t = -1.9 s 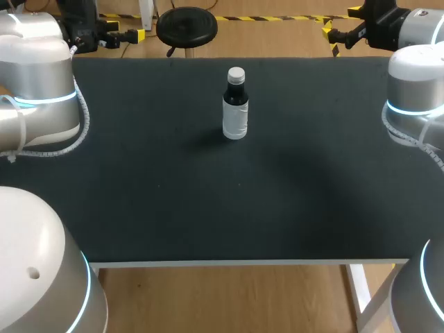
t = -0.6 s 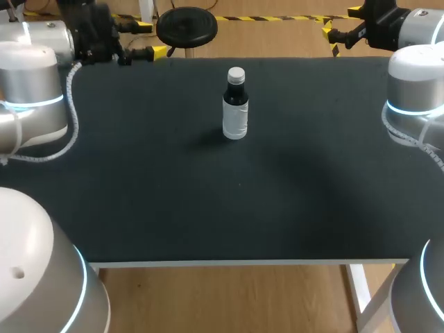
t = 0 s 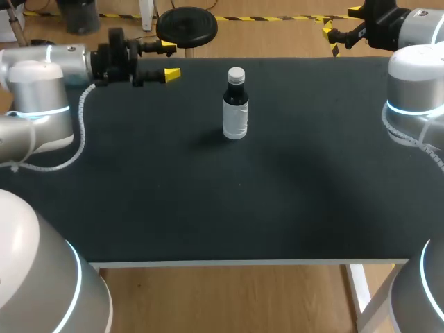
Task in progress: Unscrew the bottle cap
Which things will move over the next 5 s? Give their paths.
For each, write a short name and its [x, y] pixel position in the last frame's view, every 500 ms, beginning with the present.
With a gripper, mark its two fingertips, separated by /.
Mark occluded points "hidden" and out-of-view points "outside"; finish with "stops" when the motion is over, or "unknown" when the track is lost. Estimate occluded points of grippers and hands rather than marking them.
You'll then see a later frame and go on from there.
dark bottle with white label: [235, 111] [235, 111] [235, 111] [235, 111] [235, 111] [235, 111] [235, 111] [235, 111] [234, 110] [234, 110] [225, 100]
white bottle cap: [236, 76] [236, 76] [236, 76] [236, 76] [236, 76] [236, 76] [236, 76] [236, 76] [235, 75] [235, 74] [225, 65]
robot's left gripper: [176, 46]/[179, 67] [192, 56]/[191, 76] [210, 64]/[207, 84] [224, 70]/[219, 89] [231, 73]/[225, 92] [239, 73]/[231, 93] [244, 76]/[236, 95] [248, 76]/[238, 96] [249, 77]/[240, 94] [246, 80]/[242, 89] [234, 67]/[231, 76]

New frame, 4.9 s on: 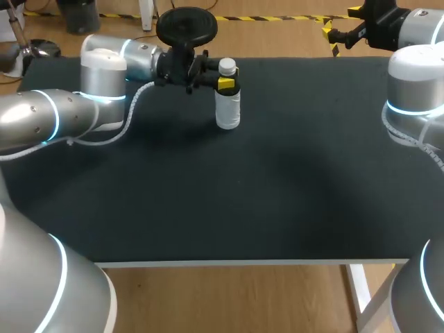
dark bottle with white label: [228, 101] [217, 95] [216, 98] stops
white bottle cap: [228, 67] [216, 60] stops
robot's left gripper: [237, 69]/[234, 78] [226, 62]/[224, 72] [225, 65]/[223, 74] stops
robot's right gripper: [323, 29]/[346, 12] [323, 29]/[346, 12] [323, 29]/[346, 12] [323, 29]/[346, 12] [323, 29]/[346, 12] [323, 29]/[346, 12] [323, 29]/[346, 12] [311, 28]/[331, 13] [289, 37]/[308, 20] [261, 45]/[281, 28] [236, 61]/[258, 44]

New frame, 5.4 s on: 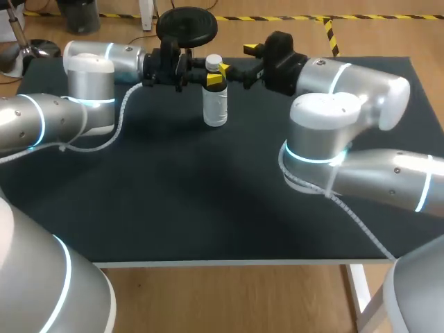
robot's right gripper: [220, 64]/[242, 48] [220, 63]/[241, 47] [207, 64]/[229, 48] [198, 66]/[219, 50] [194, 66]/[215, 50] [197, 60]/[209, 51] [194, 65]/[214, 49] [195, 62]/[216, 45] [196, 61]/[215, 45] [202, 56]/[211, 49] [201, 57]/[211, 50]

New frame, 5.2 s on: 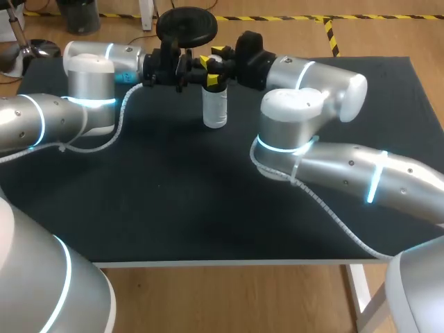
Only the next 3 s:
white bottle cap: [214, 63] [215, 63] [215, 63] [215, 63] [217, 57] [233, 54] [271, 63]
robot's right gripper: [200, 57]/[209, 50] [203, 60]/[209, 52] [204, 61]/[207, 53] [206, 62]/[204, 55] [209, 56]/[205, 49] [212, 44]/[207, 37] [261, 57]/[258, 50]

